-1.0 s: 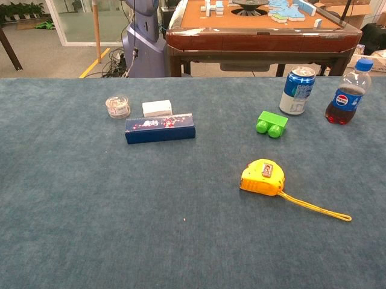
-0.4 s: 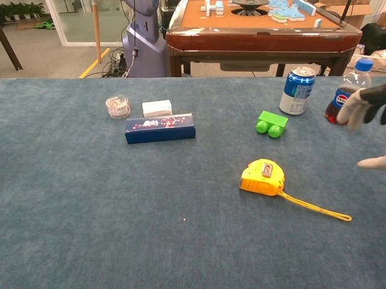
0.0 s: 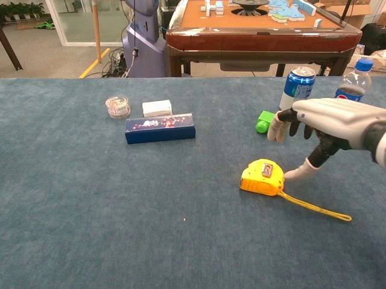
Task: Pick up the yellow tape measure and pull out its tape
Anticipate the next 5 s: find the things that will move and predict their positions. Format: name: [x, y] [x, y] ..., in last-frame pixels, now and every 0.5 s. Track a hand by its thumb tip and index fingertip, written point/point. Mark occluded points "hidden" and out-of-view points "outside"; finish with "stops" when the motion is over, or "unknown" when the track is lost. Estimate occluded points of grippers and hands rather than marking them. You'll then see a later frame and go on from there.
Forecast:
yellow tape measure: [264, 178] [264, 178] [264, 178] [264, 179] [264, 181] [246, 166] [200, 126] [171, 115] [155, 117] [148, 117] [146, 120]
left robot hand: outside outside outside outside outside outside [51, 110]/[55, 61] [86, 111]/[86, 65] [115, 118]/[114, 74] [125, 119]/[123, 77] [123, 118]/[121, 77]
right robot hand: [285, 176]/[271, 139] [269, 189]/[255, 153] [271, 194]/[259, 160] [269, 199]/[255, 164] [266, 201]/[251, 166] [244, 182]/[234, 153] [198, 142]/[192, 113] [167, 129]/[166, 100] [150, 131]/[152, 102] [142, 131]/[145, 102] [139, 133]/[143, 104]

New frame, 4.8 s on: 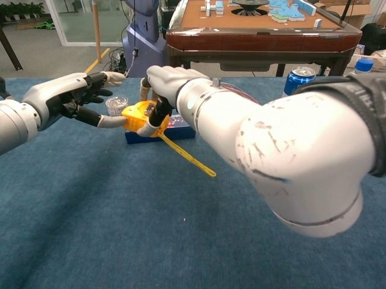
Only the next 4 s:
yellow tape measure: [145, 119] [148, 121] [150, 122] [152, 121] [154, 120] [154, 119] [158, 118] [184, 119] [249, 125]
left robot hand: [126, 120]/[124, 78] [119, 116]/[116, 76] [111, 113]/[107, 75] [104, 111]/[105, 82] [100, 109]/[107, 96] [98, 107]/[103, 104] [95, 105]/[99, 104] [78, 104]/[81, 102] [67, 107]/[71, 105]
right robot hand: [138, 132]/[142, 104] [142, 135]/[145, 105] [144, 136]/[147, 106] [146, 135]/[149, 105] [148, 134]/[151, 105] [148, 133]/[151, 104] [153, 132]/[155, 103] [182, 134]/[182, 105] [249, 140]/[241, 111]

